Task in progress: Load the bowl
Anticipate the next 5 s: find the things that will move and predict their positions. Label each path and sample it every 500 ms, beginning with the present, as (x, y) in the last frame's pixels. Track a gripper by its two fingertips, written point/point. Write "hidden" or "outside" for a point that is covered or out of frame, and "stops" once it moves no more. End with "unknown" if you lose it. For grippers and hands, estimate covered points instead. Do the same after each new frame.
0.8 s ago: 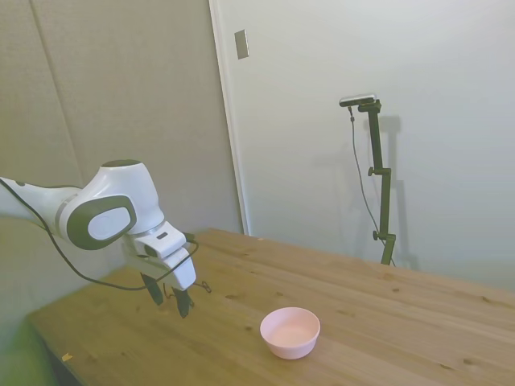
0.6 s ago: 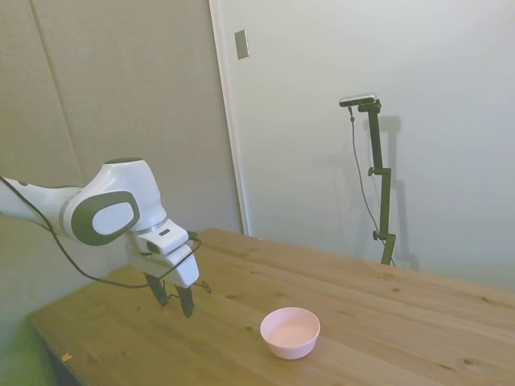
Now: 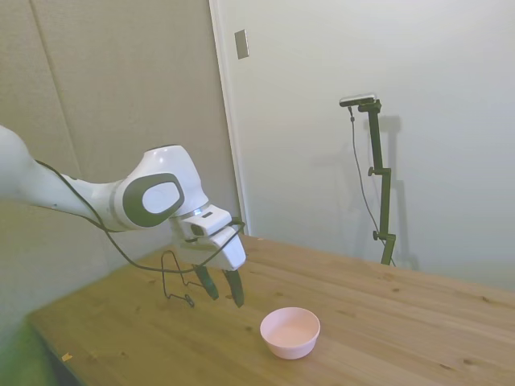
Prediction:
pink bowl: (290, 333) (290, 333) (290, 333) (291, 333) (292, 334) (288, 325) (252, 288) (215, 260) (192, 262) (188, 263) (185, 264)
gripper: (245, 302)/(223, 296) (274, 313)/(252, 308) (285, 329)/(264, 322) (286, 330)/(270, 325) (282, 328)/(275, 326) (277, 322)/(276, 322) (240, 271)/(240, 271) (199, 252)/(199, 252) (178, 250)/(178, 250) (175, 248)/(175, 248) (173, 248)/(173, 248)

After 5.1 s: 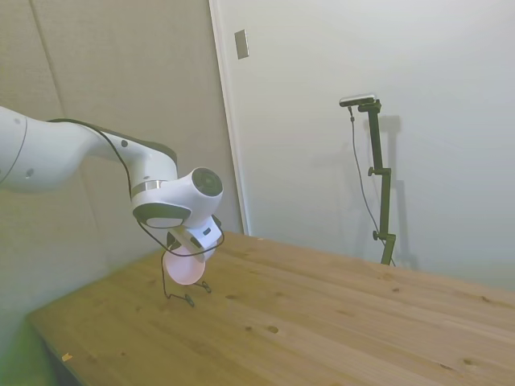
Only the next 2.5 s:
pink bowl: (184, 264) (183, 268) (183, 270) (183, 272) stops
gripper: (173, 248)/(173, 248) (172, 253)/(172, 253) (172, 255)/(172, 255) (172, 257)/(172, 257) (171, 260)/(171, 260) (173, 261)/(168, 256)

